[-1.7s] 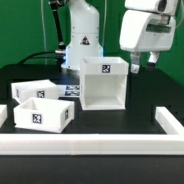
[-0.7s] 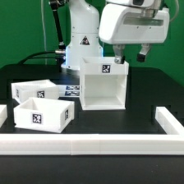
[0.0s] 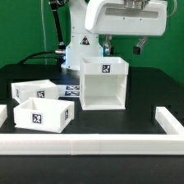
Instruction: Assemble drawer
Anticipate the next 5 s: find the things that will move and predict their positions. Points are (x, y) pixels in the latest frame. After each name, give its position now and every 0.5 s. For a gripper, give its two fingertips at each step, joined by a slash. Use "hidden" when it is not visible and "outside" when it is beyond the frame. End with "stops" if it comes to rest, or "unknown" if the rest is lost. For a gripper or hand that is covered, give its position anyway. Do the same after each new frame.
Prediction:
white drawer housing: (104, 83) (104, 83) (104, 83) (104, 83) (104, 84) (103, 84) (103, 85) (108, 92) (113, 99) (117, 103) (118, 103)
gripper: (112, 54)/(135, 54) (109, 53)/(132, 53) (110, 58)/(134, 57) (109, 63)/(132, 62) (115, 66)/(126, 65) (120, 66)/(121, 66) (120, 66)/(121, 66) (130, 73)/(131, 73) (135, 78)/(137, 78) (137, 79)/(138, 79) (143, 81)/(145, 81)

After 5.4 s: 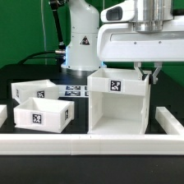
white drawer housing: (119, 104) (126, 101) (132, 100) (139, 102) (146, 105) (149, 108) stops
gripper: (148, 83)/(150, 83) (150, 83)/(152, 83) (152, 83)/(153, 84) (152, 85)/(153, 85) (158, 91)/(159, 91) (161, 94)/(162, 95) (157, 92)/(168, 98) (136, 74)/(161, 78) (130, 72)/(159, 74) (95, 71)/(126, 71) (84, 77)/(114, 76)

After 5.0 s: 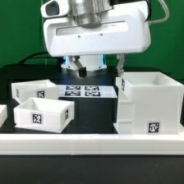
white drawer with knob: (44, 114) (44, 114) (44, 114) (44, 114) (44, 114) (44, 114) (44, 114) (42, 114) (40, 113) (41, 110) (46, 108)
gripper: (84, 77)/(114, 76) (60, 84)/(91, 84) (56, 90)/(87, 92) (44, 95)/(74, 97) (45, 104)/(74, 106) (47, 113)/(76, 116) (49, 116)/(75, 118) (62, 117)/(64, 117) (62, 117)/(64, 117) (63, 107)/(65, 107) (64, 108)/(65, 108)

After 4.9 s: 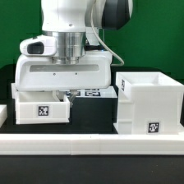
white drawer with knob: (42, 107) (60, 112) (68, 114) (77, 116) (83, 116) (89, 117) (91, 118) (97, 120) (98, 121) (102, 120) (102, 121)
gripper: (63, 108)/(64, 108) (72, 109)/(73, 108) (70, 109)/(71, 109) (74, 110)/(75, 110) (79, 110)/(79, 110) (82, 110)/(82, 110) (84, 110)/(84, 110) (90, 112)/(90, 111) (89, 113)/(90, 112) (94, 113)/(94, 112) (93, 115)/(93, 114)

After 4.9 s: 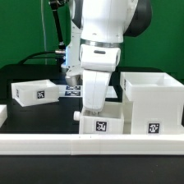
white drawer with knob: (101, 121) (103, 123) (103, 124) (109, 124) (111, 124) (110, 125) (109, 125) (110, 125) (107, 125) (107, 125) (108, 125)
gripper: (93, 115)/(94, 114) (93, 117)/(93, 116) (94, 118)/(94, 117) (99, 118)/(99, 117) (100, 118)/(100, 117) (99, 119)/(99, 118) (99, 120)/(99, 119) (99, 121)/(98, 120) (97, 121)/(97, 120) (94, 121)/(94, 120) (95, 121)/(95, 120)

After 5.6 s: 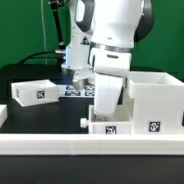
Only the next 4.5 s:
gripper: (99, 120)/(99, 119) (98, 120)/(98, 120) (98, 121)/(98, 120) (98, 120)/(98, 119) (97, 123)/(96, 116) (101, 114)/(99, 105) (88, 106)/(87, 98) (63, 113)/(62, 104) (64, 121)/(61, 110) (83, 127)/(79, 115)

